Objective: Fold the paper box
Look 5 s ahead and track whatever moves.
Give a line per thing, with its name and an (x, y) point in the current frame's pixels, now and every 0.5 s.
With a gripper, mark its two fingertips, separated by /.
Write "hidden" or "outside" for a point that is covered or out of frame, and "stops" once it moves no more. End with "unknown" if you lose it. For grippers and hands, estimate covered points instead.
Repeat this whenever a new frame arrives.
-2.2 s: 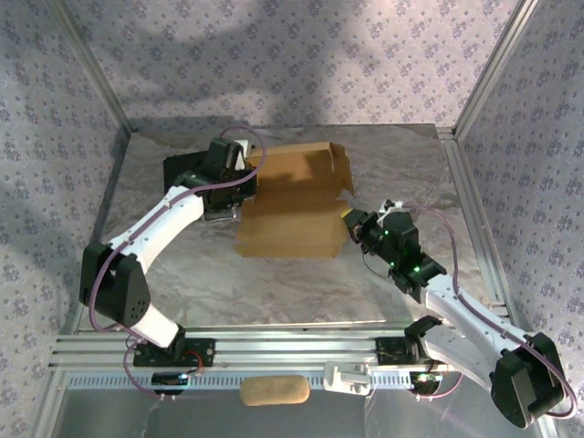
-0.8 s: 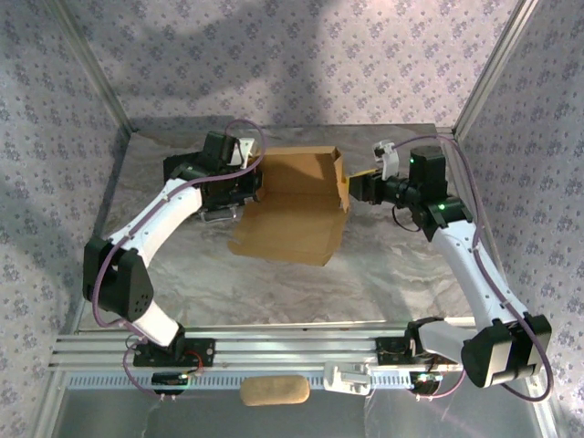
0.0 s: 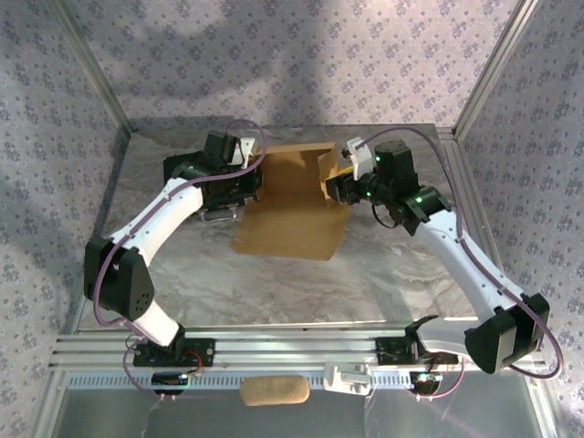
brown cardboard box: (293, 198) (306, 204) (308, 213) (310, 222) (312, 229) (312, 230) (312, 231) (313, 235) (314, 236) stops
robot's left gripper: (259, 179)/(260, 179) (265, 188)/(266, 188) (275, 216)/(276, 216) (276, 219)/(277, 219) stops
robot's right gripper: (326, 182)/(338, 176) (332, 188)/(346, 183) (340, 219)/(351, 215) (342, 219)/(352, 217) (348, 215)/(349, 215) (343, 220)/(352, 219) (349, 219)/(350, 219) (349, 220)/(357, 219) (353, 218)/(354, 218) (353, 222)/(354, 222) (347, 213)/(360, 214)

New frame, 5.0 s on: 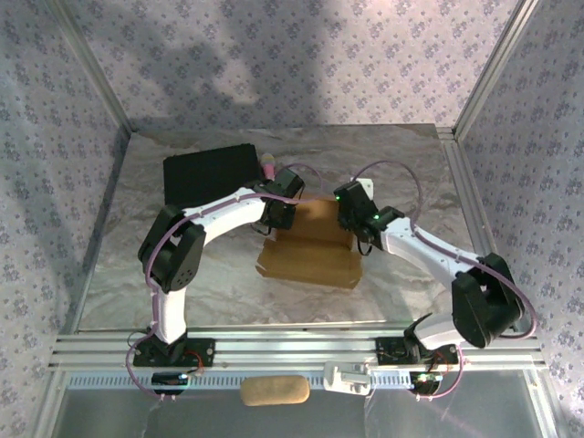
robot's left gripper: (278, 221)/(279, 221) (278, 221)/(279, 221) (278, 221)/(279, 221) (279, 221)/(280, 222) (279, 222)/(280, 222) (279, 222)/(280, 223) (280, 222)/(281, 223) (276, 209)/(286, 211) (277, 213)/(287, 215) (278, 214)/(286, 216) (282, 217)/(283, 217)
robot's right gripper: (347, 213)/(360, 213) (348, 219)/(358, 220) (355, 215)/(356, 216) (355, 218)/(357, 218) (350, 223)/(358, 224) (355, 226)/(356, 227) (356, 228)/(357, 228) (359, 231)/(360, 231) stops

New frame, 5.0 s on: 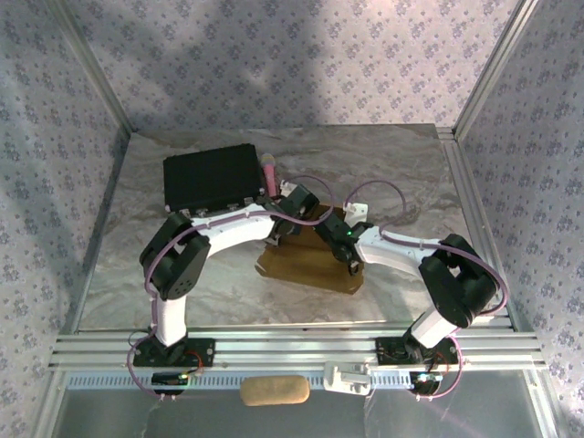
brown cardboard box: (313, 245) (314, 247) (313, 237) (332, 226) (347, 217) (348, 224) (348, 224) (348, 224) (347, 224) (334, 233) (319, 236)
robot's left gripper: (282, 217)/(283, 217) (275, 219)/(284, 220) (263, 194)/(282, 193) (266, 214)/(284, 214) (264, 234)/(281, 235) (257, 239)/(274, 239) (280, 242)/(303, 246) (323, 195)/(346, 200) (322, 197)/(330, 201) (322, 194)/(322, 194) (308, 202)/(308, 202)
robot's right gripper: (357, 235)/(358, 235) (357, 236)/(359, 236) (360, 239)/(361, 239) (358, 239)/(359, 240) (351, 263)/(351, 264) (349, 267)/(349, 278) (363, 241)/(363, 263) (373, 211)/(390, 232) (372, 222)/(391, 236) stops

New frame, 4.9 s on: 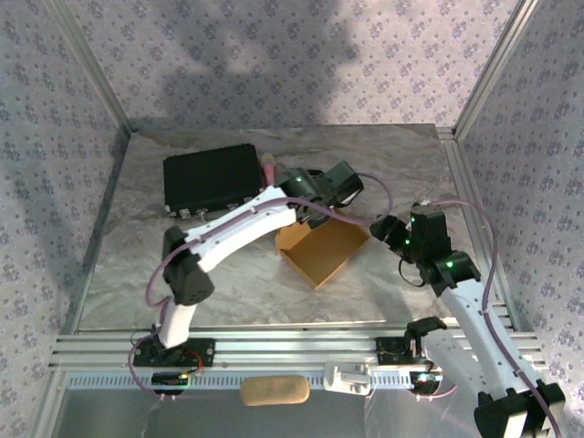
brown cardboard box: (321, 236) (311, 236) (316, 237) (316, 237) (316, 237) (316, 237) (316, 237) (317, 233) (314, 224) (313, 227) (314, 234)
robot's left gripper: (312, 201)/(312, 201) (304, 202)/(304, 202) (308, 188)/(313, 207) (259, 195)/(284, 210) (234, 230)/(258, 237) (255, 217)/(273, 224) (265, 218)/(272, 221) (273, 214)/(273, 214) (274, 202)/(274, 202) (272, 203)/(273, 203) (277, 213)/(277, 213)
robot's right gripper: (376, 224)/(393, 237) (375, 227)/(393, 240) (372, 230)/(392, 241) (370, 228)/(392, 232) (360, 220)/(385, 215) (354, 215)/(376, 208) (353, 212)/(363, 208) (352, 213)/(355, 212) (352, 207)/(352, 207) (346, 209)/(347, 209) (351, 219)/(351, 219)

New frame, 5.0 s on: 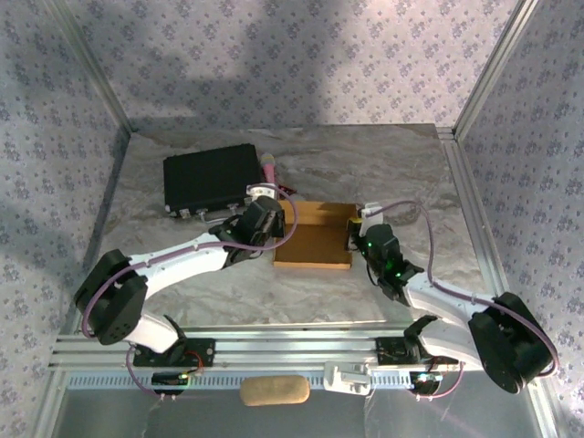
brown cardboard box: (314, 234) (316, 238) (317, 243) (322, 248) (325, 251) stops
robot's left gripper: (277, 213)/(277, 213) (278, 219)/(278, 219) (280, 225)/(280, 225) (285, 229)/(285, 229) (284, 233)/(284, 233) (283, 233)/(283, 233) (285, 234)/(285, 234) (282, 250)/(293, 249) (288, 281)/(312, 284) (321, 267)/(343, 272) (277, 223)/(294, 219)
robot's right gripper: (351, 219)/(351, 219) (353, 224)/(354, 224) (352, 231)/(356, 230) (346, 236)/(366, 232) (342, 243)/(364, 240) (338, 260)/(362, 257) (350, 264)/(370, 263) (354, 250)/(372, 257) (363, 242)/(380, 252) (374, 222)/(389, 233) (364, 221)/(379, 231)

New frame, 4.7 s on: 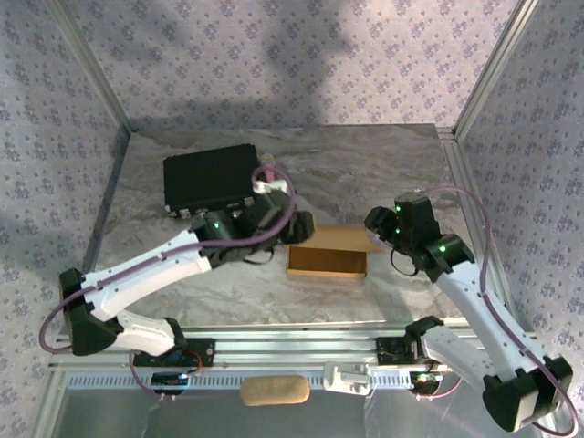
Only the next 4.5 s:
robot's left gripper: (289, 225)/(309, 223) (283, 232)/(297, 230) (284, 248)/(292, 247) (277, 252)/(291, 251) (272, 254)/(286, 252) (275, 256)/(286, 254) (277, 258)/(285, 256) (280, 257)/(284, 256) (281, 257)/(283, 256) (278, 255)/(279, 255)
robot's right gripper: (371, 218)/(386, 230) (362, 228)/(377, 237) (363, 250)/(372, 255) (362, 255)/(373, 260) (353, 253)/(371, 260) (352, 258)/(367, 264) (352, 261)/(365, 266) (352, 260)/(362, 264) (355, 259)/(359, 261) (351, 254)/(370, 264)

